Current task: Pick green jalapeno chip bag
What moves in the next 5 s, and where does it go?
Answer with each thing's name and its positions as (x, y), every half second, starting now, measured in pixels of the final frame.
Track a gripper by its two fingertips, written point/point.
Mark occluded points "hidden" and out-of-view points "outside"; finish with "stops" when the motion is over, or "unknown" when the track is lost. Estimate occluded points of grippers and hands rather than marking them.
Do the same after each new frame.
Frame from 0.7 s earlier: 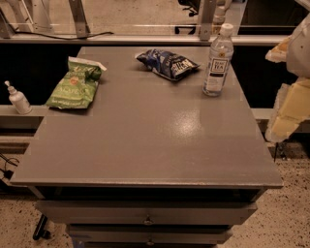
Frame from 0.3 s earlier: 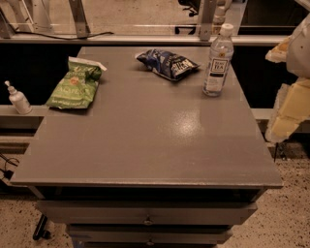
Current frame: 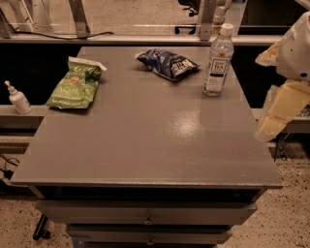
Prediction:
robot gripper with yellow fingers: (262, 138)/(257, 61) (217, 138)/(219, 69) (183, 134)/(190, 70) (154, 128)/(165, 68) (137, 124)/(152, 66) (124, 119)/(142, 63) (106, 109)/(125, 58) (90, 103)/(109, 55) (78, 99)/(95, 56) (71, 93)/(83, 62) (69, 83)/(72, 72)

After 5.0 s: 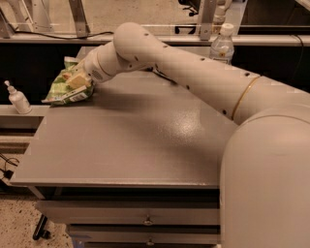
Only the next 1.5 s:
green jalapeno chip bag: (73, 82) (74, 77) (79, 67) (85, 58)
robot gripper with yellow fingers: (69, 83)/(72, 72) (72, 73)/(74, 67) (76, 61)/(78, 56) (83, 51)/(85, 46)

